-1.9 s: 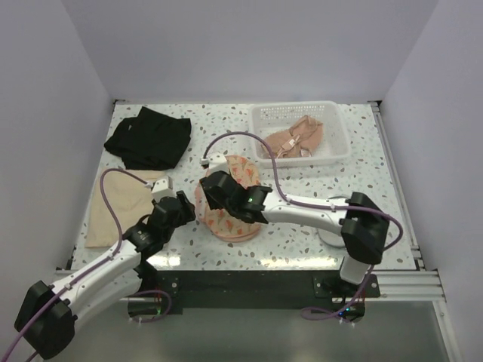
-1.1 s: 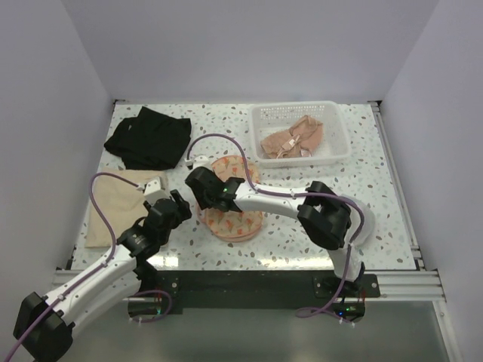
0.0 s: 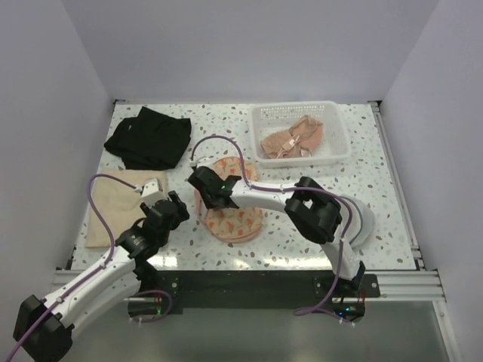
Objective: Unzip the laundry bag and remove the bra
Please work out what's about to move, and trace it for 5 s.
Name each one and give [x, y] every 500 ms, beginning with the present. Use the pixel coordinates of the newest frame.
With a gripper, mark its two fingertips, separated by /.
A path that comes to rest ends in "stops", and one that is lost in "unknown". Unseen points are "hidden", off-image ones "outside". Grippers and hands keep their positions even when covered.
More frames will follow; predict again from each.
peach patterned laundry bag: [230, 200] [232, 200] [234, 200] [236, 201] [237, 200] [237, 199] [240, 202] [243, 206] [245, 210] [247, 212] [248, 215]
pink bra with black straps: hidden hidden hidden [232, 201] [232, 201] [232, 201] [230, 203] [227, 207] [224, 211] stops
robot's left gripper: [167, 210]/[184, 204] [167, 210]/[184, 204] [181, 206]/[197, 202] [199, 203]/[214, 201] [206, 206]/[219, 204] [209, 212]/[217, 210] [215, 211]/[215, 211] [205, 210]/[205, 210] [200, 216]/[200, 216] [199, 217]/[199, 217] [195, 218]/[202, 217]
robot's right gripper: [211, 199]/[211, 199] [209, 192]/[209, 192] [231, 187]/[231, 187] [250, 185]/[250, 185] [256, 183]/[256, 183] [259, 183]/[259, 183] [264, 186]/[264, 186] [281, 194]/[281, 194] [295, 207]/[295, 207] [297, 206]/[315, 206] [261, 210]/[277, 205]

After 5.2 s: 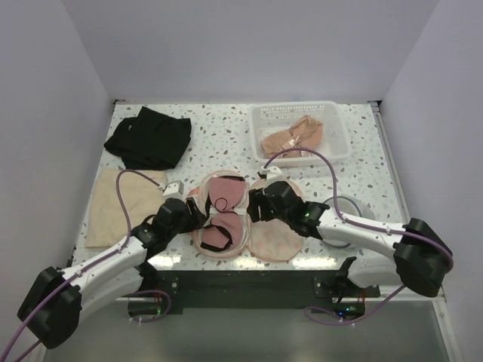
pink bra with black straps: [223, 213] [223, 213] [223, 213] [223, 212] [221, 210] [219, 205] [220, 195] [223, 183] [227, 172] [238, 153] [248, 129]
robot's left gripper: [191, 219]/[204, 216] [188, 214]/[202, 211] [186, 213]/[200, 210] stops
robot's right gripper: [248, 210]/[263, 204] [233, 208]/[247, 202] [228, 204]/[242, 201] [226, 200]/[238, 197] [230, 194]/[230, 194] [226, 182]/[227, 182] [233, 161]/[233, 161] [242, 132]/[242, 131] [248, 108]/[248, 108] [261, 81]/[261, 81] [280, 57]/[280, 57]

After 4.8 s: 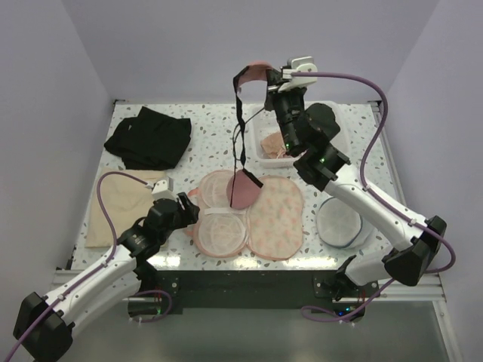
pink bra with black straps: [247, 140] [251, 117] [270, 99] [282, 104] [288, 114] [287, 129] [288, 140] [290, 144] [291, 145] [294, 145] [296, 145]
robot's right gripper: [270, 67]/[271, 67] [285, 47]/[285, 47] [313, 21]/[313, 21] [318, 62]/[318, 62] [320, 83]/[320, 83] [314, 121]/[314, 121] [315, 147]/[316, 147] [309, 143]/[320, 148] [316, 132]/[328, 137] [314, 163]/[324, 167] [303, 195]/[313, 197]

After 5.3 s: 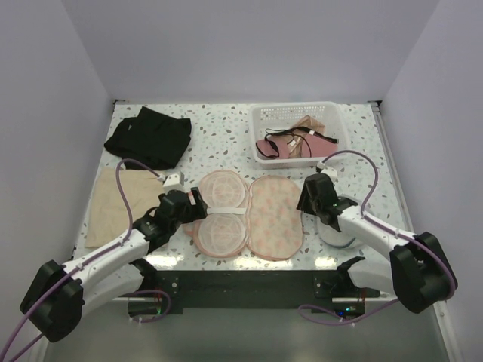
peach patterned laundry bag: [249, 216] [249, 216] [249, 216] [250, 216] [257, 214] [266, 211] [267, 208] [256, 211] [248, 213] stops
robot's left gripper: [185, 208]/[206, 205] [185, 209]/[206, 205] [185, 207]/[206, 204] [185, 208]/[206, 204] [185, 208]/[206, 205] [187, 213]/[207, 211] [194, 212]/[213, 210] [200, 205]/[219, 203] [198, 204]/[217, 202] [185, 201]/[205, 197] [185, 204]/[206, 200]
robot's right gripper: [299, 202]/[309, 205] [296, 208]/[304, 210] [299, 209]/[300, 210] [302, 209]/[302, 209] [309, 199]/[309, 200] [314, 190]/[314, 190] [301, 174]/[301, 174] [266, 172]/[266, 172] [239, 194]/[239, 194] [227, 207]/[227, 207] [219, 208]/[225, 204]

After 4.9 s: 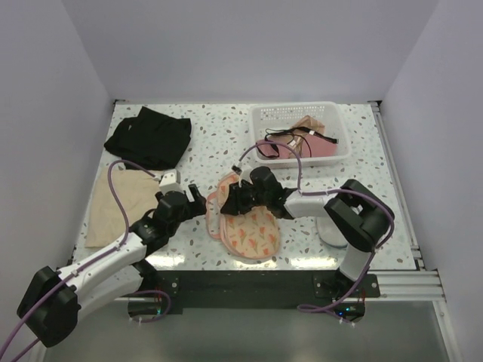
peach patterned laundry bag: [247, 215] [247, 215] [247, 215] [247, 215] [245, 214] [243, 205] [234, 185] [221, 160] [220, 143] [222, 138] [225, 136]
robot's left gripper: [183, 203]/[204, 199] [196, 207]/[216, 206] [212, 211]/[230, 212] [214, 215]/[229, 216] [222, 219]/[228, 219] [224, 206]/[224, 206] [215, 173]/[215, 173] [208, 144]/[208, 144] [202, 132]/[202, 132] [204, 134]/[204, 134] [198, 134]/[213, 131]
robot's right gripper: [221, 211]/[225, 209] [226, 192]/[233, 188] [243, 192]/[253, 188] [250, 194]/[261, 190] [253, 192]/[264, 188] [260, 187]/[272, 184] [268, 189]/[280, 186] [272, 189]/[284, 186] [275, 191]/[288, 188] [282, 191]/[296, 189] [287, 194]/[302, 192]

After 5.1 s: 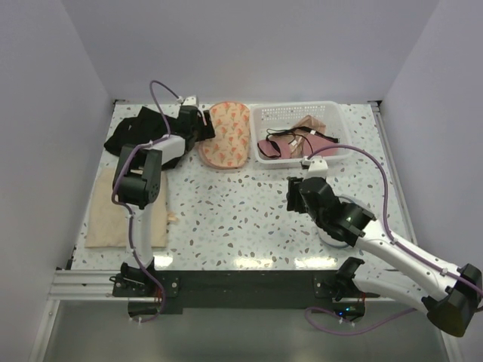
round white mesh bag: [345, 222] [345, 222] [345, 222] [345, 222] [345, 222] [345, 222] [345, 222] [343, 222] [341, 224] [333, 220] [324, 216]
robot's left gripper: [198, 133]/[214, 130] [195, 127]/[214, 123] [195, 129]/[217, 126] [208, 135]/[231, 135] [218, 149]/[240, 152] [218, 157]/[240, 160] [220, 159]/[241, 162] stops
robot's right gripper: [287, 194]/[303, 193] [292, 197]/[310, 196] [298, 197]/[319, 197] [308, 197]/[332, 200] [317, 196]/[341, 202] [321, 199]/[344, 205] [342, 192]/[366, 200] [339, 197]/[363, 206] [332, 207]/[353, 215] [336, 207]/[345, 211] [333, 205]/[333, 205]

